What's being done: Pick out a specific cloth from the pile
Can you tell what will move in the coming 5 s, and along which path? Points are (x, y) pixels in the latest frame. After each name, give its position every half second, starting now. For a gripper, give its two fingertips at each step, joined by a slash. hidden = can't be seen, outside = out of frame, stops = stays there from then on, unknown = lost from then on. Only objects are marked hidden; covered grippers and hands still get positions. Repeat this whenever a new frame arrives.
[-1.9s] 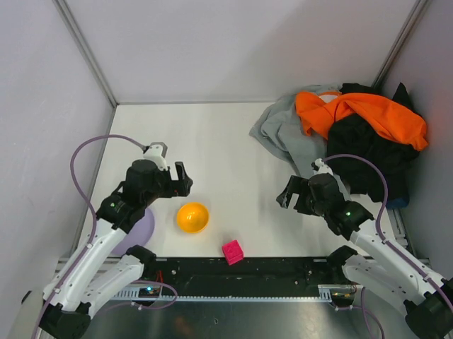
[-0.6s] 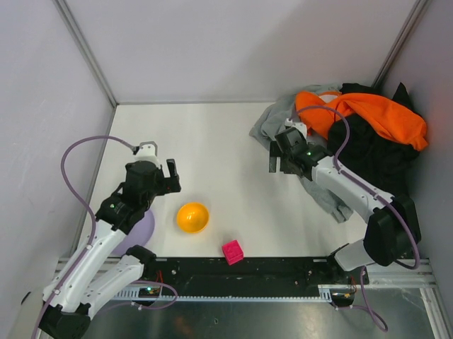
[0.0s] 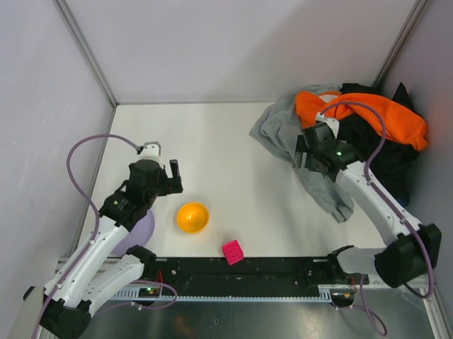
grey sweatshirt: (301, 145) (301, 145) (301, 145) (301, 145) (300, 144) (304, 137) (309, 127) (304, 128) (302, 131) stops
black garment: (374, 145) (374, 145) (374, 145) (373, 145) (372, 142) (374, 125) (377, 106) (375, 112) (374, 115) (371, 117) (369, 118)
robot's left gripper: (154, 181)/(180, 179) (157, 182)/(182, 180) (160, 183)/(185, 182) (162, 184)/(187, 183) stops
robot's right gripper: (302, 162)/(329, 166) (338, 165)/(365, 176) (331, 175)/(355, 185) (328, 174)/(351, 182) (335, 173)/(337, 174) (335, 141)/(338, 142) (345, 86)/(347, 87) (341, 99)/(343, 100) (333, 110)/(339, 114) (327, 98)/(348, 108) (337, 124)/(359, 137)

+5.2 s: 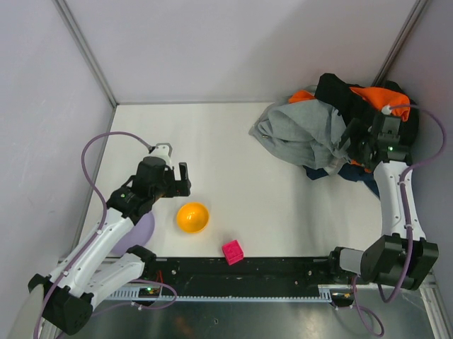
grey sweatshirt: (302, 132) (301, 132) (301, 132) (300, 131) (303, 123) (308, 106) (307, 110) (308, 114) stops
orange garment: (361, 121) (361, 121) (361, 121) (360, 120) (359, 120) (360, 123) (361, 125) (366, 127) stops
black garment: (369, 118) (369, 118) (369, 117) (368, 116) (369, 110) (374, 99) (373, 103) (372, 108) stops
robot's left gripper: (165, 185)/(190, 185) (165, 185)/(190, 185) (165, 185)/(190, 185) (166, 186)/(191, 186) (166, 186)/(191, 186) (166, 186)/(191, 186) (168, 187)/(192, 187) (189, 173)/(211, 172) (235, 165)/(255, 163) (279, 166)/(297, 163) (299, 173)/(315, 166)
robot's right gripper: (336, 145)/(357, 158) (337, 159)/(354, 174) (331, 159)/(345, 173) (330, 157)/(332, 159) (330, 151)/(330, 151) (344, 92)/(344, 92) (341, 103)/(341, 103) (338, 121)/(338, 121) (338, 123)/(338, 123) stops

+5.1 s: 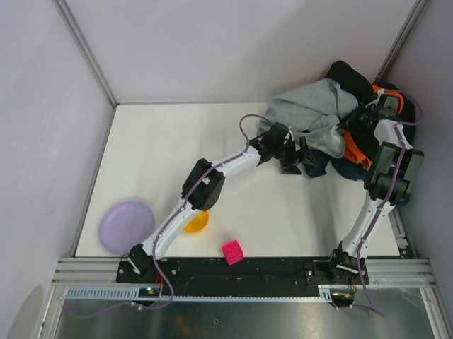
dark blue denim garment: (361, 168) (361, 168) (359, 170) (355, 175) (351, 177) (336, 184) (311, 196) (309, 199) (309, 200) (308, 199) (307, 193)
grey sweatshirt: (310, 116) (310, 117) (310, 117) (312, 119) (312, 118) (309, 123) (300, 133) (297, 135) (295, 135) (292, 135) (294, 130)
orange garment: (367, 130) (367, 130) (367, 132) (365, 138) (362, 141) (358, 144) (353, 149) (352, 150) (352, 150) (351, 148) (351, 143)
black garment: (372, 111) (372, 112) (372, 113) (371, 119) (370, 123) (368, 128) (364, 133) (364, 133) (365, 133) (365, 132) (366, 128)
robot's left gripper: (301, 174)/(317, 166) (314, 170)/(318, 167) (307, 163)/(307, 163) (303, 151)/(303, 151) (303, 138)/(303, 138) (283, 139)/(283, 139) (250, 173)/(250, 173) (259, 186)/(277, 193) (274, 204)/(293, 215) (278, 209)/(292, 217) (282, 207)/(282, 207)
robot's right gripper: (338, 125)/(339, 125) (338, 126)/(338, 126) (337, 128)/(338, 128) (336, 133)/(336, 133) (336, 131)/(336, 131) (335, 121)/(340, 129) (334, 127)/(346, 140) (328, 136)/(344, 148) (313, 157)/(330, 167) (305, 163)/(320, 171) (309, 150)/(322, 159)

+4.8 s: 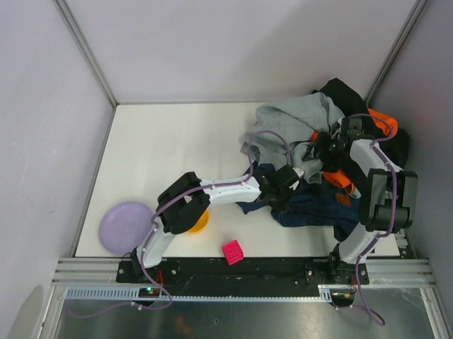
dark blue denim garment: (307, 198) (307, 189) (296, 183) (265, 169) (232, 147) (188, 123) (160, 128) (152, 141) (159, 156) (166, 170) (167, 171)
grey sweatshirt: (292, 135) (297, 124) (301, 122) (302, 125) (302, 126) (299, 127) stops
orange garment: (350, 147) (352, 138) stops
black garment: (365, 132) (367, 124) stops
robot's left gripper: (283, 210)/(284, 210) (277, 196)/(277, 196) (263, 173)/(264, 173) (247, 147)/(248, 147) (212, 107)/(212, 107) (157, 74)/(158, 74) (124, 80)/(124, 80) (110, 84)/(111, 84) (128, 93)/(129, 93) (160, 148)/(160, 147) (165, 150)/(166, 150)
robot's right gripper: (305, 160)/(319, 168) (316, 138)/(329, 149) (323, 134)/(335, 146) (328, 135)/(340, 148) (335, 132)/(349, 146) (331, 143)/(347, 156) (323, 155)/(339, 167) (319, 156)/(336, 168) (316, 161)/(333, 173) (314, 166)/(331, 177) (311, 168)/(328, 178)

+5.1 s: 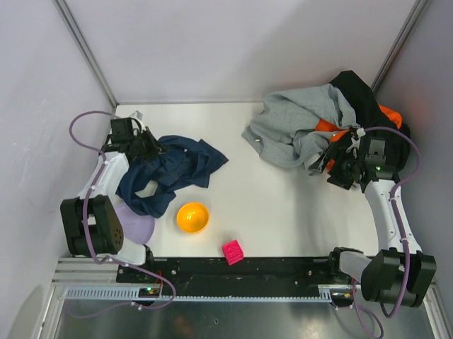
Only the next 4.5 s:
dark blue denim garment: (168, 171) (171, 171) (169, 171) (170, 172) (172, 172) (176, 165) (178, 152) (174, 144) stops
robot's left gripper: (167, 152)/(167, 152) (174, 163)/(175, 162) (161, 149)/(178, 137) (158, 159)/(177, 151) (166, 191)/(186, 186) (169, 199)/(189, 193) (171, 176)/(190, 170) (164, 168)/(183, 159) (167, 163)/(188, 156) (158, 178)/(181, 174)
robot's right gripper: (311, 168)/(328, 178) (310, 169)/(327, 179) (311, 168)/(329, 178) (309, 174)/(327, 184) (309, 176)/(326, 186) (308, 176)/(326, 186) (308, 176)/(325, 186) (307, 176)/(326, 186) (305, 183)/(325, 192) (296, 191)/(317, 197)

